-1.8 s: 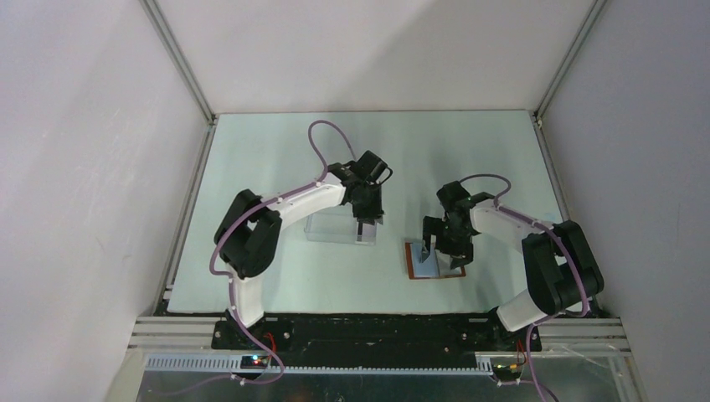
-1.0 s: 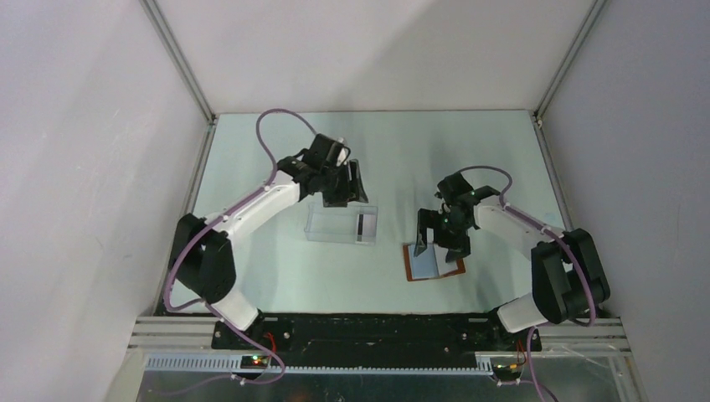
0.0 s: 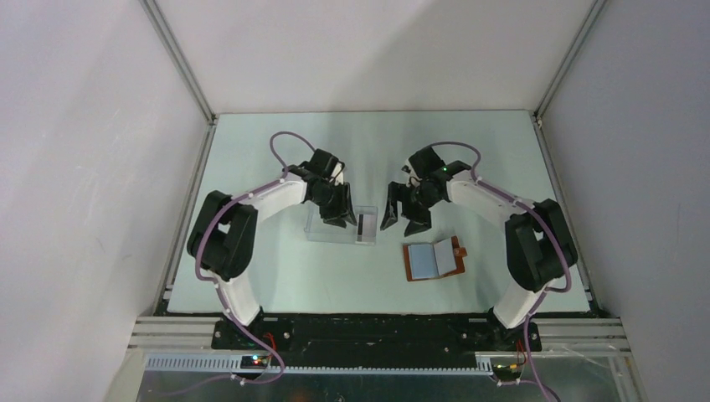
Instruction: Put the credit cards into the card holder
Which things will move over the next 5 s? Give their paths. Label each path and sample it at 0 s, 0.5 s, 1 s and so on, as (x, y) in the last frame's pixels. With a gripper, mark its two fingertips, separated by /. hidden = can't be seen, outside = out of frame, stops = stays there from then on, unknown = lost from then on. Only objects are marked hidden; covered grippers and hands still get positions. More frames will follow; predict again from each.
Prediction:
robot's left gripper: (347, 225)/(355, 224) (351, 229)/(357, 228) (357, 229)/(358, 228) (356, 230)/(361, 229) (356, 229)/(358, 229) (353, 229)/(357, 229) (355, 230)/(355, 230) (361, 228)/(361, 228) (353, 228)/(357, 228) stops
robot's right gripper: (382, 229)/(404, 234) (371, 229)/(381, 232) (374, 231)/(376, 232) stops

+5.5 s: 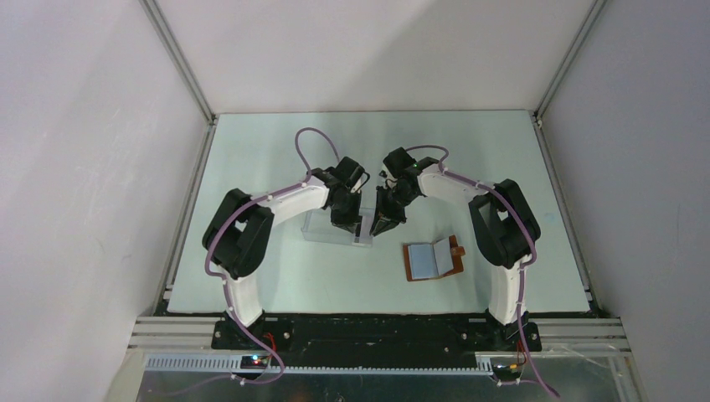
white card with black stripe: (363, 225) (365, 225) (367, 225) (367, 224) (366, 221) (356, 189) (374, 190) (379, 190) (392, 201) (414, 222) (434, 249)
robot's left gripper: (355, 231)/(355, 231) (358, 227)/(358, 227) (364, 225)/(365, 225) (366, 227)/(369, 227) (364, 228)/(364, 228) (355, 193)/(355, 193) (374, 197)/(374, 197) (376, 195)/(376, 195) (372, 200)/(375, 194) (361, 230)/(374, 225) (391, 259)/(401, 258)
robot's right gripper: (372, 234)/(373, 234) (372, 235)/(373, 235) (373, 235)/(374, 235) (372, 235)/(373, 236) (369, 234)/(377, 236) (374, 199)/(394, 206) (382, 196)/(388, 204) (381, 193)/(381, 194) (383, 197)/(383, 197) (416, 227)/(416, 227) (432, 252)/(432, 252)

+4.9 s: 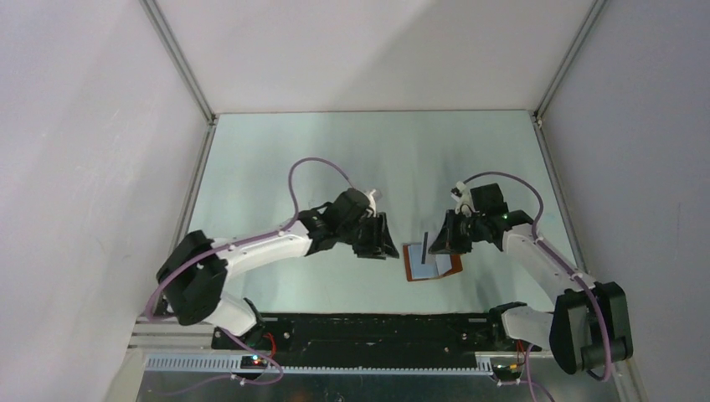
robot's left gripper: (387, 256)/(398, 255) (397, 267)/(404, 267) (400, 271)/(404, 270) (400, 272)/(402, 272) (399, 268)/(400, 268) (400, 267)/(400, 267) (401, 260)/(401, 260) stops
robot's right gripper: (430, 251)/(430, 251) (441, 251)/(441, 251) (443, 252)/(443, 252) (437, 252)/(437, 252) (435, 257)/(435, 257) (434, 260)/(434, 260) (435, 263)/(435, 263) (433, 264)/(433, 264) (433, 263)/(433, 263) (427, 262)/(439, 267) (419, 261)/(434, 264)

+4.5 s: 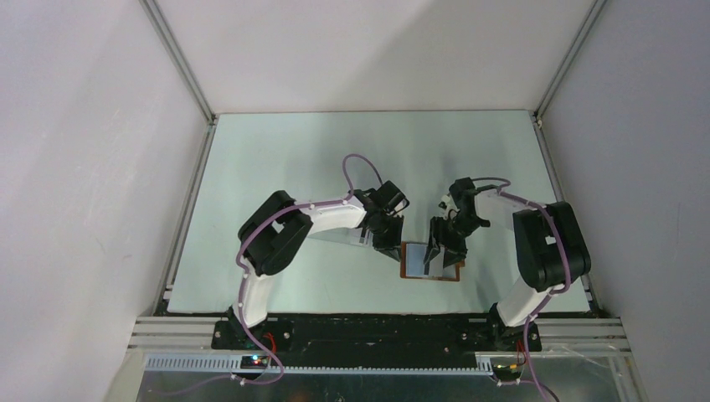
white card with black stripe: (436, 261) (427, 260) (417, 259) stops
robot's left gripper: (400, 258)/(400, 258) (400, 256)/(400, 256) (398, 255)/(398, 255) (396, 255)/(396, 255) (386, 236)/(400, 236) (355, 210)/(370, 206) (337, 223)/(348, 220) (342, 225)/(349, 223) (350, 226)/(351, 226) stops
robot's right gripper: (426, 262)/(439, 267) (417, 261)/(433, 264) (408, 259)/(424, 264) (400, 258)/(416, 264) (403, 251)/(425, 256) (398, 239)/(419, 243) (368, 226)/(386, 230) (369, 228)/(376, 230) stops

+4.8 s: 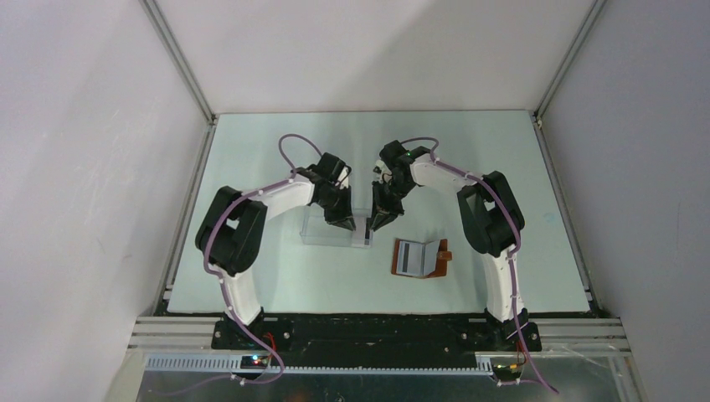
robot's left gripper: (355, 228)/(355, 228) (356, 228)/(356, 228) (369, 220)/(370, 220) (358, 228)/(369, 226) (339, 214)/(351, 210) (336, 228)/(347, 224) (338, 232)/(349, 228) (345, 229)/(352, 226) (352, 229)/(357, 227) (345, 231)/(351, 228) (353, 229)/(357, 228)
robot's right gripper: (371, 229)/(373, 230) (372, 230)/(373, 230) (372, 230)/(374, 230) (372, 230)/(374, 230) (369, 218)/(378, 220) (361, 218)/(361, 218) (369, 223)/(369, 223) (366, 231)/(366, 231) stops

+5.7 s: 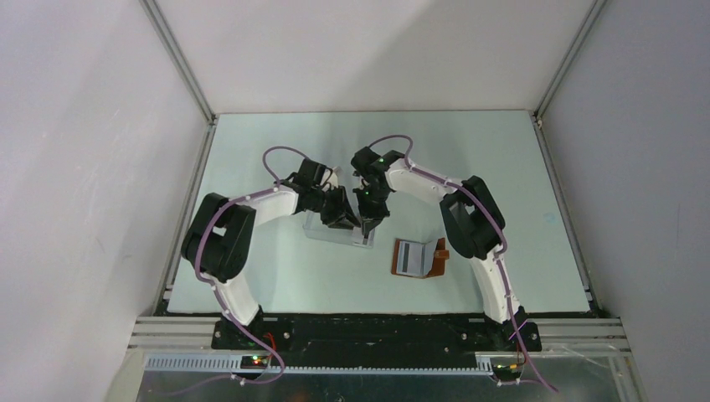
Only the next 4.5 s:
white card with black stripe: (372, 228) (372, 229) (373, 228) (365, 208) (371, 199) (376, 197) (377, 202) (394, 219) (416, 239) (430, 251)
robot's left gripper: (356, 227)/(360, 226) (364, 230)/(367, 229) (370, 229)/(371, 229) (363, 213)/(363, 213) (369, 197)/(369, 197) (375, 197)/(375, 197) (373, 202)/(377, 200) (368, 231)/(379, 226) (375, 249)/(392, 246) (389, 253)/(403, 250)
robot's right gripper: (365, 233)/(365, 233) (369, 225)/(369, 225) (376, 208)/(376, 208) (370, 195)/(390, 197) (390, 187)/(406, 194) (382, 191)/(385, 195) (376, 197)/(376, 197) (397, 228)/(397, 228) (412, 240)/(412, 240) (433, 251)/(433, 251)

